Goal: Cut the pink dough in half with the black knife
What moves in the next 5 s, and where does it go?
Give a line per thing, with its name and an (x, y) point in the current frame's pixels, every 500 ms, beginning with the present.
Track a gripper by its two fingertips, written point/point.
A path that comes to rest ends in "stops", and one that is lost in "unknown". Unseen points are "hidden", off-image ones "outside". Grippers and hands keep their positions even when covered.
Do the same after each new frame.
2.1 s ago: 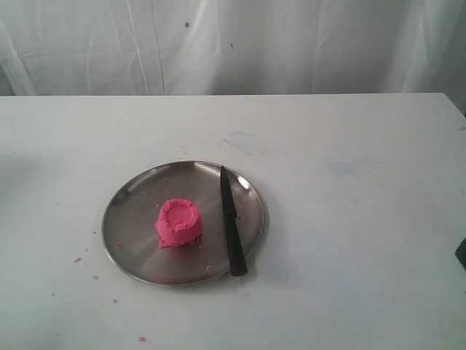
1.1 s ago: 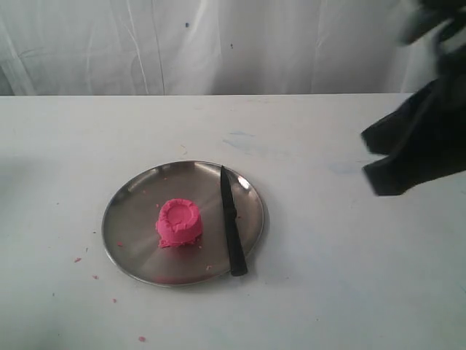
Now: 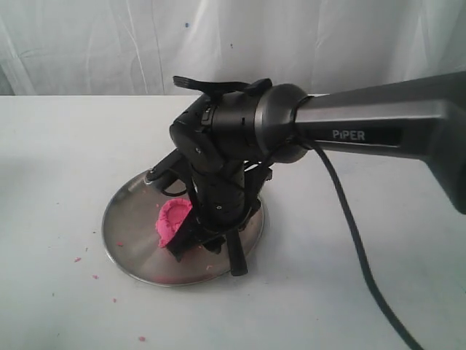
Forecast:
black knife: (231, 222) (229, 221) (227, 221) (220, 203) (211, 177) (204, 172) (200, 192) (197, 211) (197, 219) (168, 218) (146, 202)
robot's left gripper: outside outside outside outside outside outside outside outside outside outside/(28, 195) (31, 199)/(48, 157)
robot's right gripper: (215, 249)/(239, 226) (223, 258)/(245, 236) (235, 251)/(246, 239) (230, 242)/(243, 232) (225, 201)/(240, 194) (204, 207)/(216, 208) (200, 231)/(210, 235) (201, 237)/(210, 241) (212, 258)/(220, 257) (196, 256)/(207, 240) (189, 239)/(199, 219)

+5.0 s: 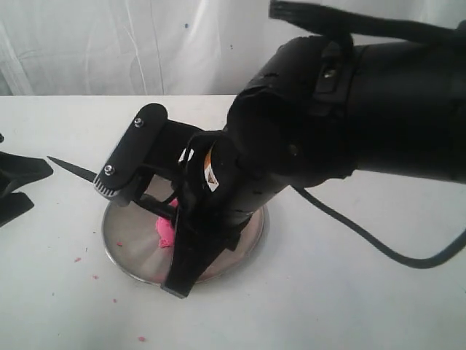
black knife: (147, 203) (136, 199) (124, 195) (115, 193) (116, 196) (113, 193) (110, 190) (105, 197) (102, 207) (102, 217) (100, 218)
robot's left gripper: (30, 203)/(48, 161) (48, 199)/(62, 156) (55, 203)/(72, 162) (72, 187)/(82, 163) (75, 177)/(77, 172) (75, 188)/(84, 167) (64, 190)/(78, 157) (66, 193)/(76, 165) (71, 184)/(74, 176) (72, 180)/(74, 175) (66, 175)/(68, 172)
robot's right gripper: (188, 238)/(198, 218) (178, 237)/(188, 217) (161, 229)/(171, 211) (151, 220)/(161, 202) (152, 227)/(163, 210) (145, 219)/(157, 203) (144, 218)/(155, 201) (142, 217)/(153, 200) (132, 227)/(143, 210) (131, 230)/(142, 213) (121, 245)/(146, 200)

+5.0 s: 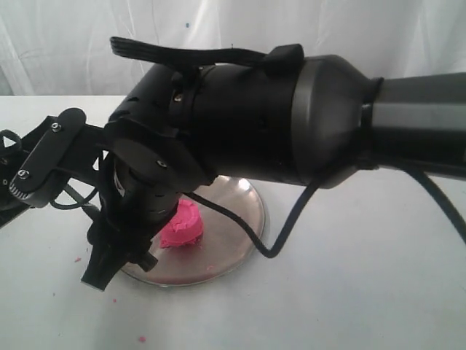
black knife: (100, 218) hidden (108, 217) (106, 213) (106, 212) (106, 211) (109, 210) (148, 197) (198, 186) (187, 196) (180, 202)
robot's left gripper: (66, 175)/(68, 172) (59, 170)/(60, 167) (62, 172)/(63, 169) (58, 165)/(60, 162) (61, 167)/(63, 164) (61, 168)/(62, 165) (53, 169)/(59, 156) (3, 152)/(31, 111) (57, 149)/(87, 124) (92, 110)/(94, 108) (123, 159)/(125, 157)
robot's right gripper: (121, 245)/(146, 200) (112, 253)/(127, 204) (105, 252)/(121, 209) (117, 257)/(132, 215) (123, 243)/(136, 209) (127, 234)/(134, 216) (133, 233)/(139, 217) (185, 212)/(192, 198) (231, 220)/(238, 206) (217, 237)/(225, 224) (208, 226)/(216, 212)

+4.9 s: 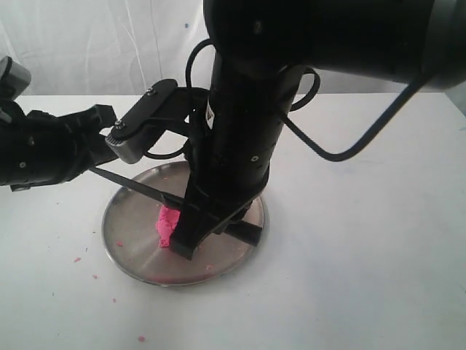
black knife: (179, 204) (188, 197) (206, 211) (200, 225) (208, 226) stops
robot's left gripper: (121, 151)/(123, 149) (120, 106)/(122, 105) (139, 132)/(141, 131) (139, 139)/(141, 138) (139, 139)/(141, 138) (138, 140)/(140, 139) (136, 139)/(139, 138) (141, 154)/(143, 152) (146, 180)/(148, 179) (148, 166)/(149, 164) (153, 173)/(154, 171)
robot's right gripper: (210, 230)/(218, 217) (219, 214)/(227, 202) (222, 235)/(231, 225) (221, 241)/(229, 231) (227, 242)/(235, 233) (226, 245)/(235, 236) (227, 242)/(235, 233) (229, 244)/(237, 235) stops

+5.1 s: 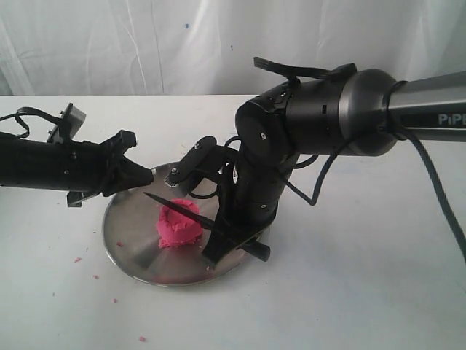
black knife: (211, 225) (211, 225) (212, 229) (212, 233) (212, 234) (210, 238) (210, 239) (219, 233) (228, 226) (229, 225) (219, 235)
pink dough half: (176, 226) (176, 226) (177, 227) (177, 227) (177, 228) (175, 229) (173, 231) (172, 232) (172, 232) (169, 234) (164, 238)
pink dough half: (183, 217) (183, 217) (184, 217) (185, 218) (185, 218) (184, 219) (187, 218) (196, 211) (205, 205) (211, 201) (212, 201)
robot's left gripper: (154, 179)/(156, 177) (163, 186)/(164, 184) (165, 197)/(167, 195) (167, 198)/(168, 197) (164, 200)/(166, 198) (166, 208)/(167, 207) (165, 209)/(166, 208) (163, 168)/(165, 167) (162, 152)/(163, 150) stops
robot's right gripper: (232, 245)/(239, 235) (232, 245)/(239, 235) (232, 245)/(239, 235) (233, 257)/(240, 247) (233, 258)/(240, 248) (231, 263)/(238, 253) (228, 265)/(235, 256) (227, 265)/(234, 255) (240, 251)/(247, 242) (243, 249)/(251, 241) (228, 268)/(236, 260)

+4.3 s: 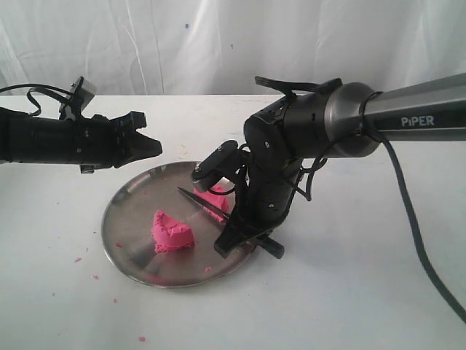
black knife: (234, 222) (223, 231) (212, 240) (202, 249) (198, 225) (194, 201) (191, 211) (187, 224) stops
pink dough half: (171, 233) (166, 236) (161, 240) (157, 244) stops
robot's left gripper: (163, 152)/(165, 150) (163, 152)/(165, 150) (164, 152)/(165, 150) (166, 151)/(167, 150) (132, 102)/(134, 101) (118, 75)/(120, 75) (78, 65)/(80, 65) (11, 44)/(14, 43) outside outside outside
robot's right gripper: (249, 242)/(257, 234) (234, 260)/(242, 252) (220, 277)/(227, 268) (221, 270)/(228, 260) (223, 238)/(232, 232) (202, 216)/(212, 212) (200, 236)/(210, 232) (195, 243)/(205, 239) (191, 252)/(212, 247) (186, 201)/(208, 195) (252, 150)/(252, 150)

